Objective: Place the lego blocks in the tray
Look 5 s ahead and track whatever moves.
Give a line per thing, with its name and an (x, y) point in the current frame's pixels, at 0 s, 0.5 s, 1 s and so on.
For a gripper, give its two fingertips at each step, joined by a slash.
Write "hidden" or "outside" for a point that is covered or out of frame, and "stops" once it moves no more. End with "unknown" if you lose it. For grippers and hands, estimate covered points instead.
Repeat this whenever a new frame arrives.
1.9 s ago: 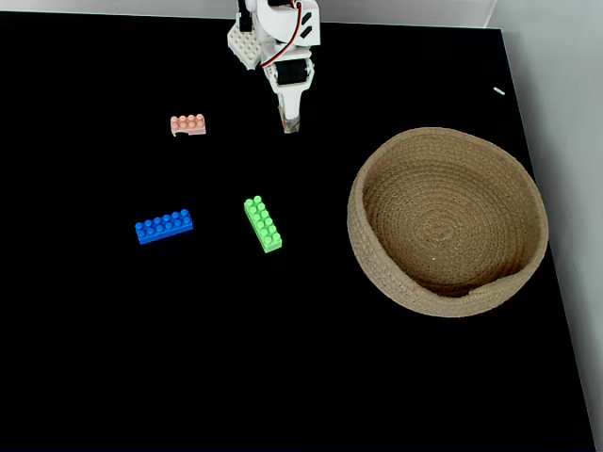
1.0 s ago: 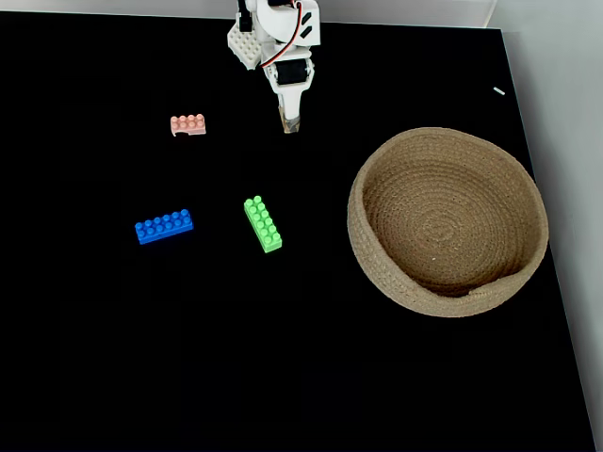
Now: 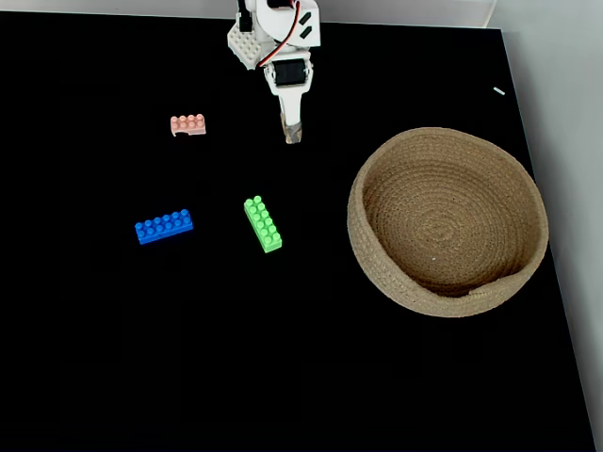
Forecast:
pink lego block: (188, 125) (188, 125) (188, 125) (188, 125) (187, 130) (188, 147) (270, 164) (369, 177) (391, 189) (395, 202) (404, 221)
white robot gripper: (294, 142)/(289, 130) (245, 137)/(253, 118) (200, 128)/(216, 101) (187, 137)/(204, 111) (184, 140)/(200, 119) (185, 153)/(201, 138) (271, 169)/(280, 154) (374, 183)/(376, 166) (396, 199)/(398, 179) (389, 220)/(401, 188) (373, 227)/(414, 202)

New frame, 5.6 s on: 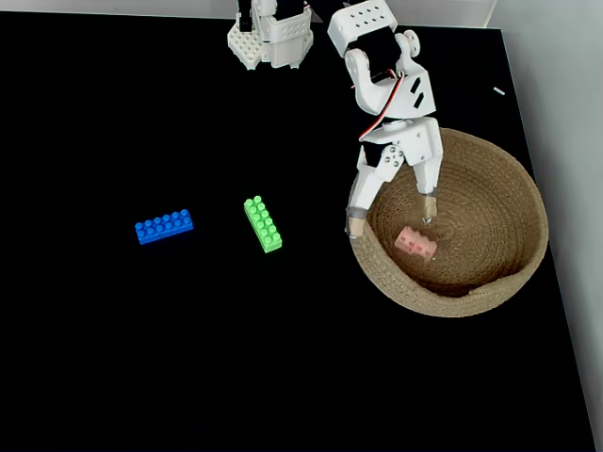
pink lego block: (416, 244) (432, 252) stops
green lego block: (263, 224) (263, 224) (263, 224) (263, 224) (265, 224) (263, 222) (251, 217) (258, 208) (330, 188) (411, 185) (449, 210)
white robot gripper: (353, 235)/(429, 220) (306, 239)/(376, 220) (224, 227)/(292, 217) (224, 224)/(287, 209) (241, 226)/(292, 208) (248, 226)/(283, 209) (234, 221)/(262, 205) (240, 211)/(264, 197) (315, 193)/(335, 175) (387, 190)/(401, 167) (364, 204)/(383, 175)

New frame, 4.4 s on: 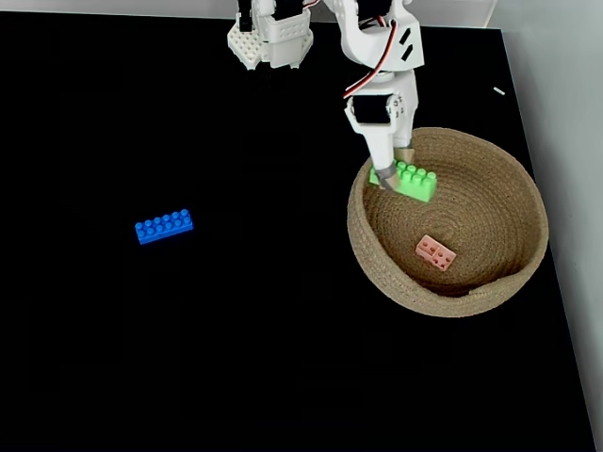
green lego block: (403, 180) (442, 205) (480, 231) (496, 241) stops
blue lego block: (164, 227) (164, 227) (164, 227) (164, 227) (164, 227) (164, 227) (164, 227) (167, 215) (170, 207) (243, 175) (398, 169)
white robot gripper: (391, 187)/(404, 165) (369, 201)/(386, 173) (346, 215)/(368, 182) (233, 208)/(269, 175) (141, 212)/(185, 176) (135, 232)/(175, 190) (152, 238)/(178, 197) (164, 226)/(179, 199) (167, 220)/(179, 200) (239, 189)/(253, 167) (402, 179)/(402, 161)

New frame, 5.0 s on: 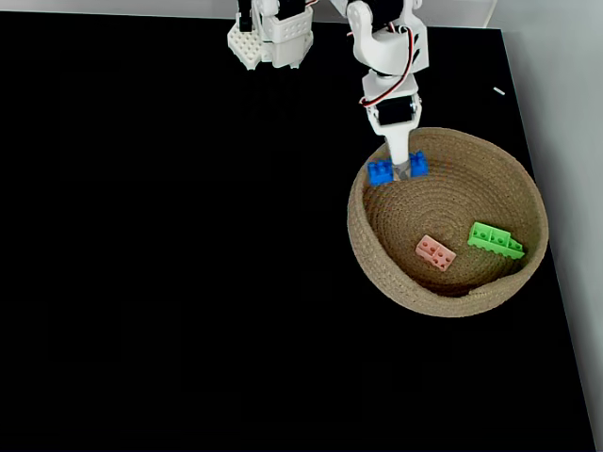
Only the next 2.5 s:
blue lego block: (398, 169) (412, 172) (426, 175) (437, 177) stops
white robot gripper: (402, 179)/(402, 161) (383, 172)/(382, 158) (365, 164)/(361, 155) (334, 153)/(330, 149) (293, 150)/(288, 147) (294, 141)/(289, 138)

